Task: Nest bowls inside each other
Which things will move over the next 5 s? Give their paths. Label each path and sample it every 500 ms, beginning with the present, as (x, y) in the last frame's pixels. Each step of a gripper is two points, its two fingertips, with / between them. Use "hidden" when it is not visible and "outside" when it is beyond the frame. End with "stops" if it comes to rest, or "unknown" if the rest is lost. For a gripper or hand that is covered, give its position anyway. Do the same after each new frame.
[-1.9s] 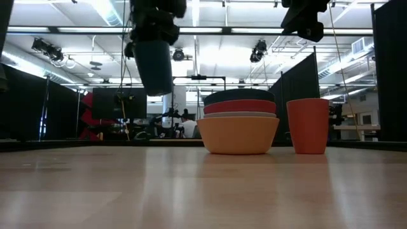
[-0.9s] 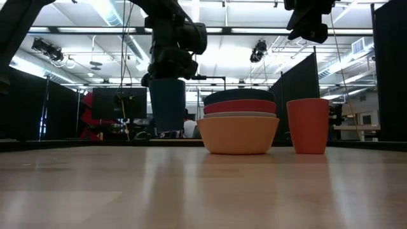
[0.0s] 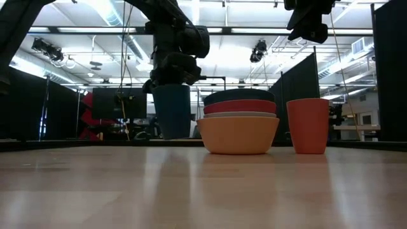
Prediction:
dark blue cup: (172, 111) (166, 112) (165, 119) (166, 122) (170, 123) (174, 124) (178, 125) stops
robot's left gripper: (167, 113)/(167, 113) (161, 119)/(161, 119) (158, 129)/(158, 129) (161, 129)/(163, 128) (168, 122)/(172, 120) (170, 118)/(172, 116) (163, 115)/(170, 110) (175, 82)/(182, 72) (188, 50)/(193, 36) outside outside
robot's right gripper: (288, 31)/(289, 39) (288, 31)/(289, 39) (288, 31)/(289, 39) (288, 31)/(289, 39) (287, 32)/(289, 39) (287, 33)/(289, 41) (287, 33)/(289, 41) (286, 32)/(288, 40) (286, 32)/(288, 40) outside outside

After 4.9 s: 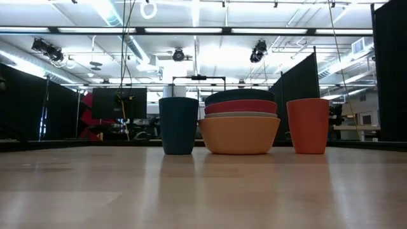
robot's left gripper: outside outside outside outside outside (96, 2)/(95, 2) (96, 19)/(96, 19) (96, 23)/(96, 22) stops
robot's right gripper: outside outside outside outside outside outside outside outside (330, 5)/(330, 5) (325, 33)/(325, 33) (330, 31)/(330, 31)

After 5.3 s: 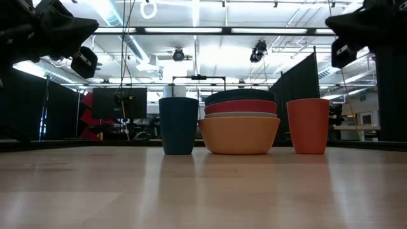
robot's right gripper: (326, 23)/(326, 23) (336, 11)/(336, 11) (340, 11)/(340, 11) (339, 29)/(339, 29) (344, 31)/(344, 31) stops

